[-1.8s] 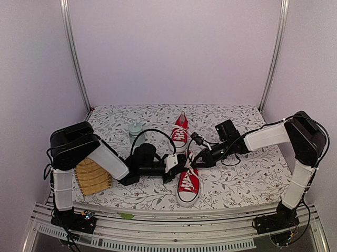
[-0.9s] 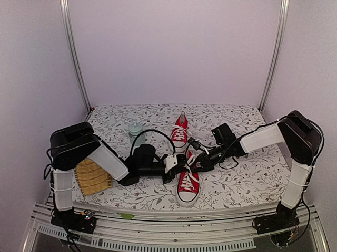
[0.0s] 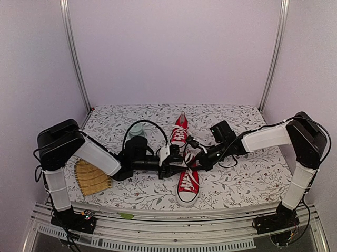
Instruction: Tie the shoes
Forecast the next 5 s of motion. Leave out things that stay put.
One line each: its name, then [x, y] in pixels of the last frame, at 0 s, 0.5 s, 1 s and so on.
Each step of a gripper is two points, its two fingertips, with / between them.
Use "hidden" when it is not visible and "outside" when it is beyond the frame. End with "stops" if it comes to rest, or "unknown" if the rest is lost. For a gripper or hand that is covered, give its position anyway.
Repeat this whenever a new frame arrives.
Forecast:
robot's left gripper: [184, 159]/[186, 168] [170, 161]/[171, 173] [173, 148]/[172, 163] [180, 151]/[179, 163] [168, 136]/[170, 148] [173, 144]/[177, 148] [178, 155]/[183, 157] [173, 157]/[176, 160] [168, 153]/[168, 167] [178, 161]/[177, 166] [176, 166]/[176, 166]

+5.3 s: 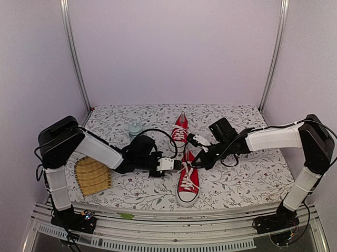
robot's left gripper: [173, 167]/[173, 167] [167, 168]/[167, 169] [168, 159]/[168, 166] [160, 148]/[163, 160] [156, 149]/[161, 165] [162, 153]/[166, 167] [169, 156]/[170, 171] [187, 170]/[185, 179] [189, 171]/[189, 174] [186, 166]/[186, 170] [182, 161]/[181, 174]
robot's right gripper: [192, 164]/[192, 164] [196, 168]/[196, 168] [194, 169]/[197, 166] [189, 169]/[192, 166] [185, 170]/[190, 167] [187, 171]/[187, 170] [189, 176]/[189, 176] [193, 179]/[193, 179] [192, 179]/[192, 179] [200, 188]/[200, 188] [202, 173]/[206, 171]

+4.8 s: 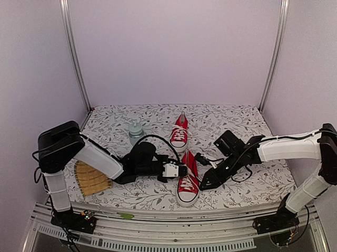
robot's left gripper: [184, 164]/[183, 171] [175, 161]/[174, 175] [175, 159]/[174, 171] [178, 165]/[178, 165] [178, 161]/[178, 161] [175, 164]/[175, 166] [164, 144]/[169, 158] [144, 121]/[159, 139] [152, 127]/[164, 149] [153, 129]/[164, 152] [154, 130]/[164, 153]
robot's right gripper: [200, 188]/[204, 186] [194, 162]/[197, 161] [189, 168]/[191, 167] [189, 168]/[189, 168] [191, 163]/[191, 163] [188, 167]/[190, 165] [196, 181]/[200, 177] [198, 178]/[198, 177] [202, 178]/[205, 174] [203, 185]/[206, 181] [198, 174]/[198, 173]

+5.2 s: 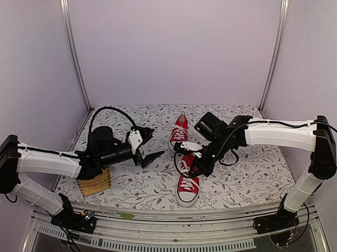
robot's left gripper: [155, 132]/[164, 152] [172, 147]/[173, 166] [183, 159]/[179, 173] [179, 166]/[179, 167] [179, 170]/[179, 170] [178, 171]/[178, 171] [178, 169]/[178, 169] [178, 169]/[178, 169] [178, 169]/[178, 169] [184, 162]/[180, 179] [190, 162]/[186, 179]
robot's right gripper: [190, 174]/[190, 174] [196, 179]/[196, 179] [200, 181]/[200, 181] [204, 177]/[204, 177] [213, 179]/[213, 178] [215, 187]/[219, 188] [192, 163]/[195, 162] [189, 170]/[189, 170] [190, 165]/[190, 164] stops

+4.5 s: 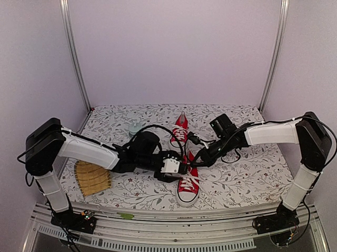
robot's left gripper: [184, 161]/[181, 179] [190, 162]/[187, 180] [189, 164]/[188, 173] [188, 165]/[188, 168] stops
robot's right gripper: [191, 165]/[191, 165] [192, 167]/[192, 167] [192, 166]/[192, 166] [196, 166]/[198, 164] [192, 181]/[196, 179] [193, 178]/[196, 176] [198, 183]/[201, 181] [197, 182]/[198, 181] [195, 180]/[195, 180] [194, 178]/[196, 176] [192, 178]/[195, 176]

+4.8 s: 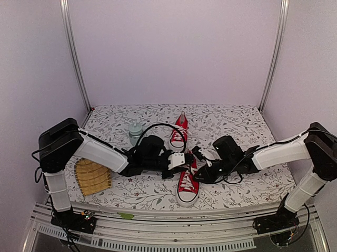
robot's left gripper: [187, 164]/[187, 169] [186, 165]/[187, 170] [186, 164]/[187, 170] [186, 163]/[187, 169] [186, 164]/[186, 169] [183, 163]/[183, 175] [196, 173]/[194, 180] [197, 176]/[195, 180] [194, 174]/[193, 175] [187, 175]/[187, 175] [185, 171]/[185, 171]
robot's right gripper: [193, 178]/[196, 176] [193, 178]/[193, 178] [191, 179]/[191, 179] [188, 162]/[191, 159] [187, 166]/[188, 165] [188, 165]/[188, 165] [191, 165]/[191, 165] stops

